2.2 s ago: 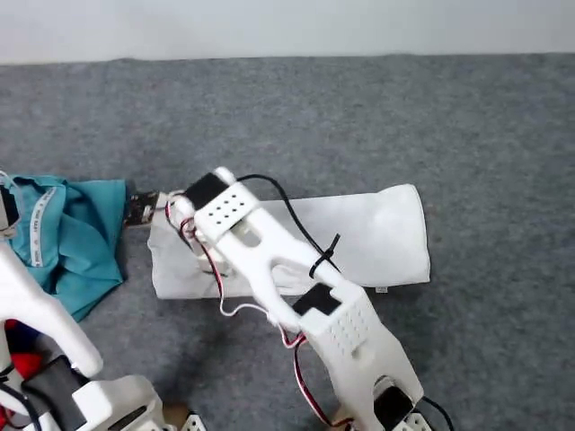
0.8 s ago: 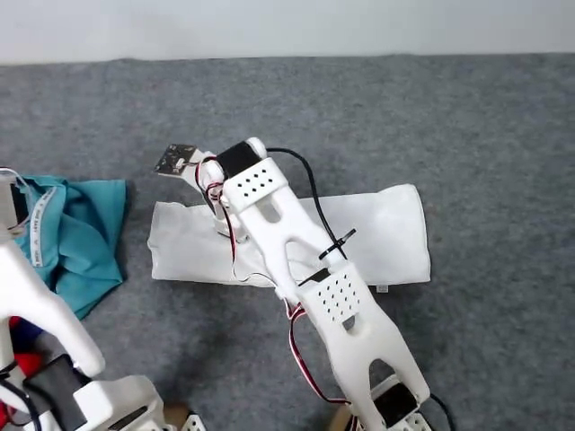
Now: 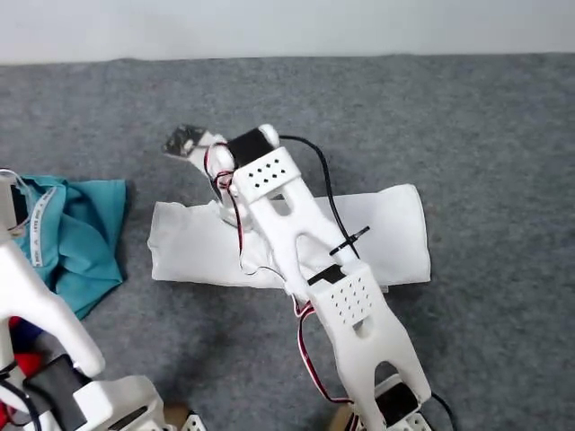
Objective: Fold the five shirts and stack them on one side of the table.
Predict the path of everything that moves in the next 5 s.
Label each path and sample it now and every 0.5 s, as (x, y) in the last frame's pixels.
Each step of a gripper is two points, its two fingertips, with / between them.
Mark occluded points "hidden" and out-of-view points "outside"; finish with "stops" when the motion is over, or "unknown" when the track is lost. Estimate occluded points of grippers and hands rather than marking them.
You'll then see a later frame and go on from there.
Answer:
white shirt: (291, 240) (291, 242) (291, 243) (291, 243) (291, 243) (291, 243) (291, 244) (295, 245) (313, 247) (331, 250) (303, 246)
left gripper: (34, 241)/(25, 242) (34, 241)/(25, 242) (34, 241)/(25, 242) (38, 246)/(27, 248) (66, 262)/(56, 264) (79, 268)/(68, 267) (79, 268)/(68, 267) (80, 267)/(69, 266) (85, 266)/(75, 264) (91, 264)/(80, 262) (96, 262)/(85, 260)
right gripper: (261, 245)/(268, 238) (267, 255)/(273, 248) (270, 263)/(277, 256) (270, 237)/(277, 231) (356, 210)/(366, 207) (381, 229)/(404, 228) (389, 236)/(421, 233) (401, 241)/(417, 239) (413, 237)/(425, 234) (426, 233)/(433, 229) (338, 229)/(345, 224)

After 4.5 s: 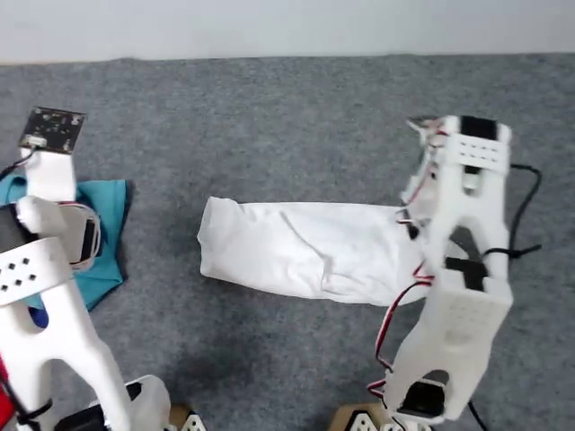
white shirt: (331, 250) (303, 246) (282, 244) (273, 244) (265, 244) stops
left gripper: (91, 264)/(80, 262) (96, 262)/(85, 260) (99, 261)/(88, 259) (99, 261)/(88, 259) (99, 261)/(88, 259) (99, 261)/(88, 259) (76, 264)/(65, 264) (53, 269)/(43, 272) (53, 273)/(42, 276) stops
right gripper: (426, 233)/(433, 229) (338, 229)/(345, 224) (272, 227)/(278, 221) (238, 227)/(244, 221) (221, 227)/(227, 219) (267, 220)/(279, 208) (248, 252)/(258, 241) (245, 248)/(253, 239) (267, 244)/(274, 236) (261, 240)/(268, 233) (235, 258)/(242, 250)

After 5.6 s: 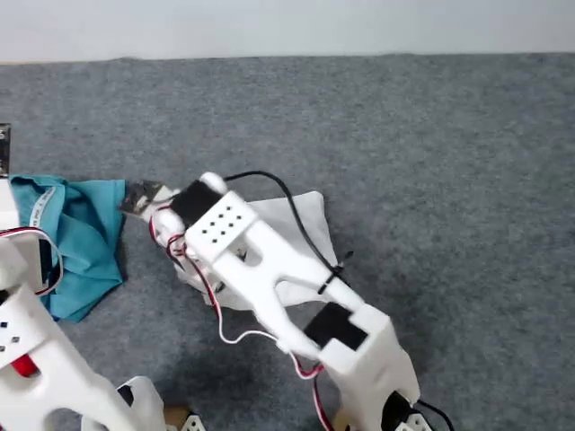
left gripper: (56, 275)/(45, 277) (56, 275)/(45, 277) (56, 275)/(45, 277) (56, 275)/(45, 277) (56, 275)/(45, 277) (56, 275)/(45, 277) (56, 275)/(45, 277) (56, 275)/(45, 277) (56, 275)/(45, 277) (149, 270)/(137, 268) (214, 265)/(204, 260)
right gripper: (214, 288)/(220, 279) (234, 270)/(241, 261) (212, 297)/(218, 289) (255, 234)/(262, 226) (303, 211)/(311, 204) (304, 205)/(312, 199) (264, 203)/(272, 196) (225, 200)/(233, 193) (205, 207)/(212, 199) (295, 175)/(304, 170) (315, 181)/(324, 176)

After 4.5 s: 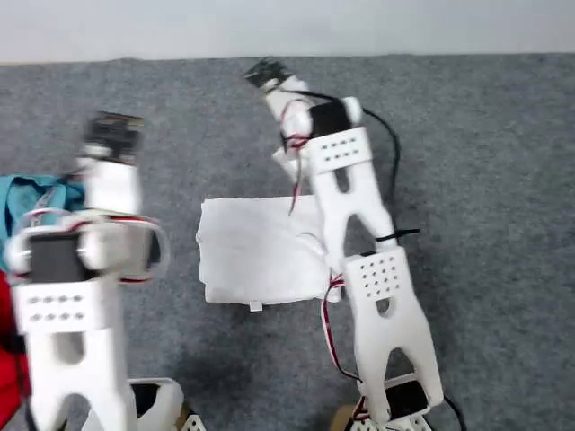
white shirt: (268, 250) (268, 250) (268, 252) (268, 252) (268, 251) (268, 251) (267, 251) (265, 251) (265, 251) (307, 250) (333, 220)
left gripper: (149, 270)/(137, 268) (214, 265)/(204, 260) (207, 280)/(198, 276) (209, 268)/(199, 263) (196, 254)/(186, 248) (144, 260)/(133, 256) (87, 271)/(76, 269) (87, 276)/(76, 274) stops
right gripper: (295, 175)/(304, 170) (315, 181)/(324, 176) (324, 195)/(333, 189) (322, 190)/(331, 185) (320, 185)/(329, 180) (314, 204)/(334, 199) (302, 229)/(336, 224) (296, 244)/(328, 236) (299, 253)/(316, 246) (352, 241)/(361, 236) (373, 198)/(379, 192)

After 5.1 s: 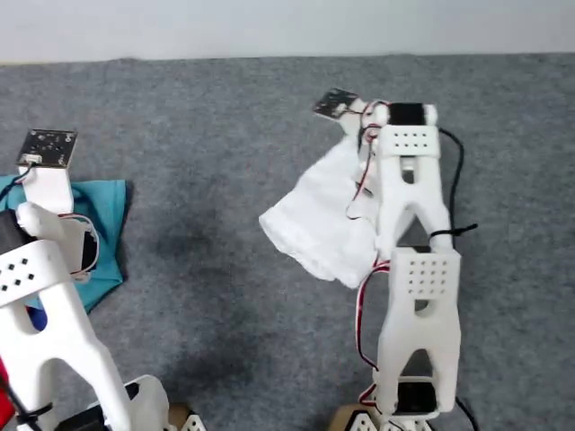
white shirt: (337, 213) (334, 208) (332, 203) (332, 203) (330, 204) (330, 204) (331, 204) (330, 203) (337, 200) (377, 210) (417, 220)
right gripper: (375, 189)/(381, 181) (362, 176)/(376, 167) (349, 163)/(370, 154) (354, 239)/(373, 234) (323, 251)/(338, 244) (324, 221)/(340, 222) (327, 197)/(349, 207) (340, 195)/(373, 214) (353, 199)/(362, 204) (395, 206)/(405, 211) (438, 214)/(447, 217)

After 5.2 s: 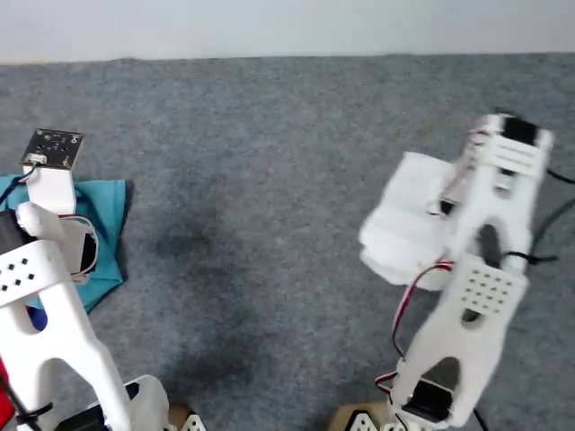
white shirt: (433, 224) (486, 235) (519, 242) (519, 242) (518, 243) stops
left gripper: (86, 281)/(75, 279) (86, 281)/(75, 279) (86, 281)/(75, 279) (86, 281)/(75, 279) (87, 281)/(76, 279) (94, 279)/(84, 277) (104, 277)/(93, 274) (104, 277)/(93, 274) (104, 276)/(93, 273) (102, 271)/(92, 268) (97, 261)/(80, 262)
right gripper: (455, 216)/(464, 220) (511, 233)/(520, 238) (546, 238)/(559, 247) (531, 238)/(548, 247) (507, 257)/(522, 264) (500, 265)/(513, 272) (516, 265)/(528, 274) (534, 282)/(544, 291) (544, 276)/(554, 285) (544, 262)/(555, 270) (509, 265)/(521, 271)

